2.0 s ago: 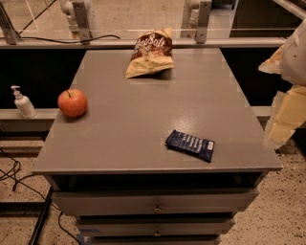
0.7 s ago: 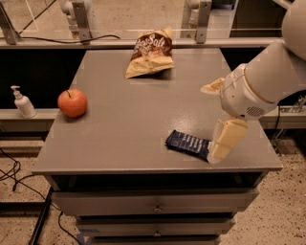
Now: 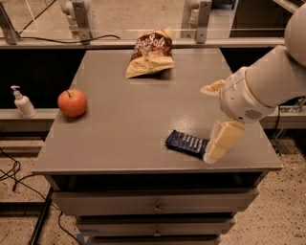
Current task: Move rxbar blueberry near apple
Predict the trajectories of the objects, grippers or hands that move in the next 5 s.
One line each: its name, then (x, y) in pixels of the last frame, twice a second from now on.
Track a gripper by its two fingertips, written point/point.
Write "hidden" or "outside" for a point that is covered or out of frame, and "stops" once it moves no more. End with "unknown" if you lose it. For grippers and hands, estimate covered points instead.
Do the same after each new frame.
dark blue rxbar snack bar: (190, 145) (190, 145) (190, 145) (190, 144) (190, 139) (190, 136) (190, 126) (189, 124) (187, 130) stops
robot gripper with yellow fingers: (207, 160)/(201, 90) (197, 163)/(198, 99) (191, 166)/(196, 107) (189, 157)/(194, 118) (189, 145)/(192, 127) (189, 139)/(191, 125) (187, 125)/(187, 121) (181, 106)/(179, 103) (171, 97)/(169, 94) (167, 100)/(164, 97) (174, 122)/(173, 118)

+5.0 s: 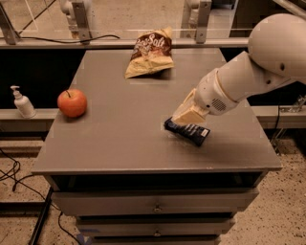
dark blue rxbar snack bar: (187, 130) (187, 130) (187, 130) (187, 130) (187, 130) (185, 129) (182, 122) (176, 109) (159, 101) (131, 99) (115, 101)
robot gripper with yellow fingers: (174, 122)/(173, 118) (177, 139)/(181, 112) (180, 151)/(190, 100) (179, 148)/(187, 110) (179, 144)/(185, 114) (179, 135)/(182, 117) (178, 128)/(180, 111) (172, 116)/(174, 98) (155, 107)/(157, 89) (126, 104)/(129, 87) (110, 107)/(112, 90)

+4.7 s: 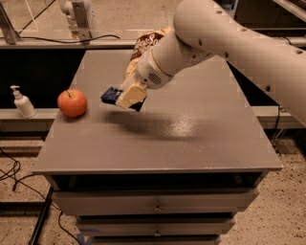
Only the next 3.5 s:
dark blue rxbar snack bar: (124, 99) (111, 102) (106, 105) (105, 108) (105, 109) (106, 109) stops
robot gripper with yellow fingers: (119, 104)/(120, 88) (106, 108)/(108, 92) (101, 111)/(102, 95) (100, 113)/(101, 97) (100, 114)/(102, 98) (101, 117)/(104, 96) (102, 125)/(108, 89) (115, 124)/(122, 78)

